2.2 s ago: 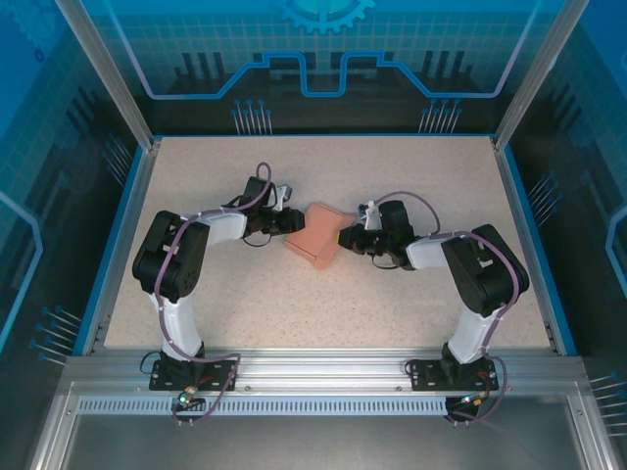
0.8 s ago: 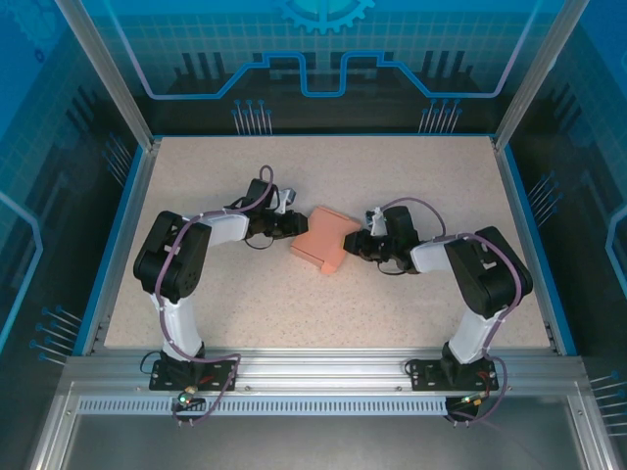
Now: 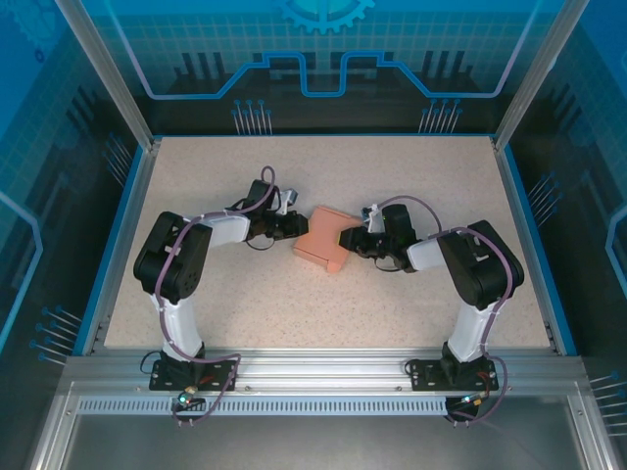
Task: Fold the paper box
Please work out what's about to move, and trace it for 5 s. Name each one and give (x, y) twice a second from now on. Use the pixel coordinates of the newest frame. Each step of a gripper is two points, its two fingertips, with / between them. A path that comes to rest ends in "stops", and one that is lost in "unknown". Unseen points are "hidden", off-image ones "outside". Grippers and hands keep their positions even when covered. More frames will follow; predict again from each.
robot's left gripper: (304, 231)/(309, 230) (306, 232)/(310, 231) (310, 236)/(316, 235) (314, 245)/(321, 243) (310, 244)/(322, 241) (297, 252)/(320, 252) (308, 251)/(337, 260) (312, 242)/(337, 252) (317, 242)/(330, 247) (316, 241)/(329, 246) (308, 229)/(319, 235)
robot's right gripper: (336, 240)/(342, 243) (337, 234)/(343, 236) (338, 228)/(344, 229) (333, 223)/(339, 224) (329, 225)/(334, 226) (328, 225)/(332, 226) (327, 224)/(331, 225) (325, 224)/(329, 225) (325, 223)/(329, 224) (337, 216)/(348, 218) (351, 189)/(365, 184)

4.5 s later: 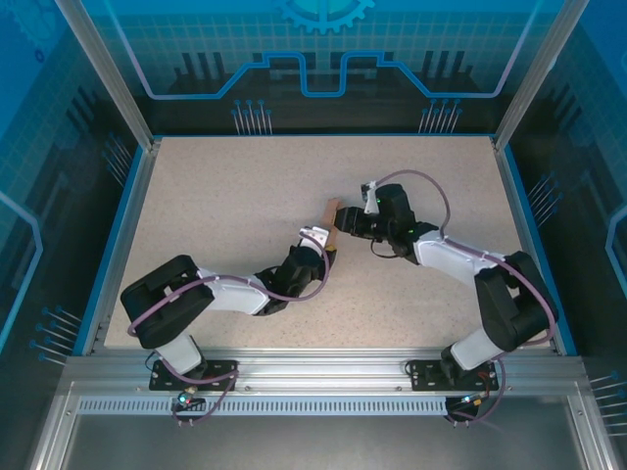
robot's left gripper: (316, 241)/(329, 246) (308, 229)/(320, 236) (301, 231)/(311, 239) (304, 239)/(313, 248) stops
robot's right gripper: (335, 218)/(345, 221) (352, 189)/(366, 185) (350, 208)/(357, 196) (349, 213)/(353, 201) (346, 211)/(348, 202) (343, 208)/(344, 206) stops

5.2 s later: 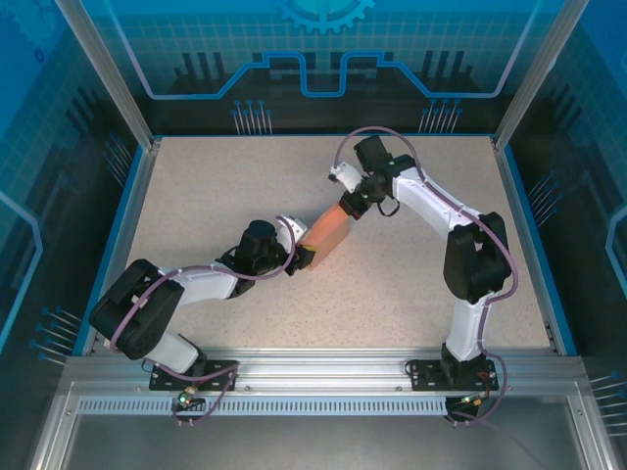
salmon pink paper box: (324, 236) (324, 236) (324, 236) (325, 236) (330, 238) (337, 243) (344, 247) stops
robot's left gripper: (305, 240)/(314, 249) (305, 240)/(314, 248) (305, 239)/(313, 247) (305, 238)/(314, 247) (306, 239)/(315, 247) (313, 240)/(321, 249) (322, 245)/(328, 255) (323, 246)/(329, 257) (324, 245)/(329, 256) (323, 245)/(329, 255) (312, 235)/(326, 253)
robot's right gripper: (343, 208)/(344, 208) (343, 208)/(343, 208) (343, 208)/(344, 208) (344, 208)/(344, 208) (346, 209)/(346, 209) (357, 214)/(357, 214) (371, 227)/(371, 227) (373, 230)/(374, 230) stops

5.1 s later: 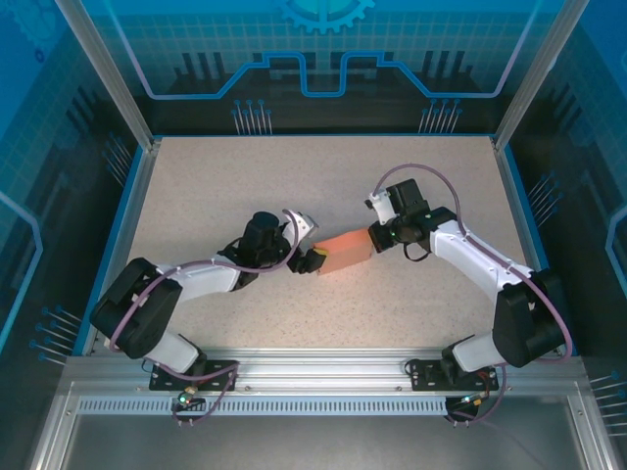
robot's left gripper: (310, 234)/(325, 253) (300, 236)/(316, 248) (306, 252)/(313, 257) (309, 253)/(313, 256) (310, 251)/(311, 252) (313, 248)/(314, 248) (316, 246)/(316, 246) (316, 247)/(317, 247) (318, 249)/(319, 249) (316, 249)/(326, 251) (305, 243)/(329, 250)

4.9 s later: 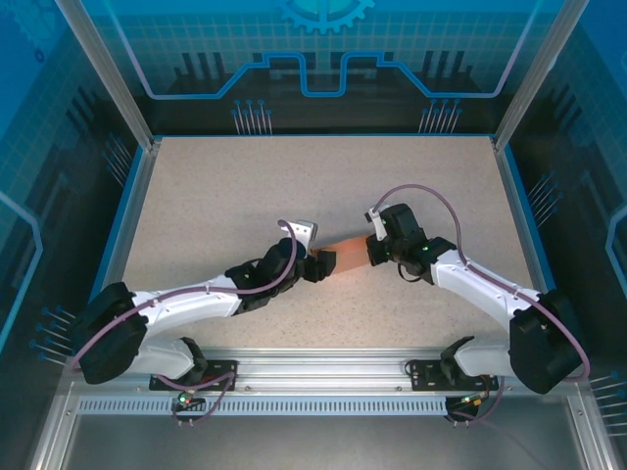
robot's left gripper: (308, 246)/(331, 252) (300, 236)/(323, 238) (306, 243)/(327, 245) (307, 244)/(328, 245) (308, 243)/(328, 245) (308, 243)/(328, 245) (308, 243)/(328, 245) (306, 242)/(328, 244) (303, 250)/(319, 250) (309, 253)/(319, 252) (310, 253)/(319, 252)
robot's right gripper: (372, 241)/(372, 241) (372, 241)/(372, 241) (372, 241)/(372, 240) (372, 244)/(379, 240) (367, 236)/(377, 231) (364, 231)/(375, 228) (366, 236)/(376, 234) (366, 238)/(376, 236) (366, 238)/(378, 236) (365, 240)/(376, 238) (365, 242)/(375, 241)

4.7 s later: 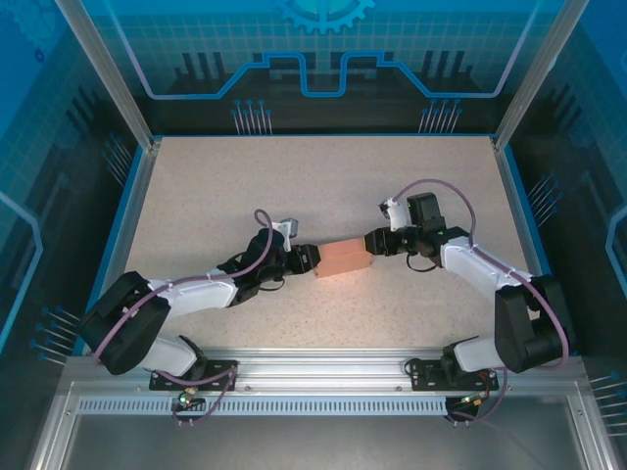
salmon pink paper box: (343, 257) (343, 257) (343, 257) (342, 255) (339, 252) (336, 250) (337, 245) (335, 232) (333, 218) (330, 219) (329, 223)
robot's left gripper: (310, 254)/(319, 253) (310, 252)/(319, 251) (310, 252)/(319, 251) (309, 251)/(318, 250) (302, 245)/(311, 244) (300, 244)/(312, 243) (305, 245)/(314, 244) (302, 226)/(311, 224) (302, 216)/(311, 215) (302, 223)/(312, 222) (300, 234)/(312, 233)
robot's right gripper: (365, 242)/(374, 241) (368, 243)/(378, 242) (367, 246)/(376, 246) (368, 246)/(373, 245) (361, 241)/(368, 241) (359, 236)/(367, 236) (359, 236)/(366, 236) (354, 202)/(358, 202) (352, 197)/(357, 197) (353, 222)/(360, 222) (352, 229)/(360, 229)

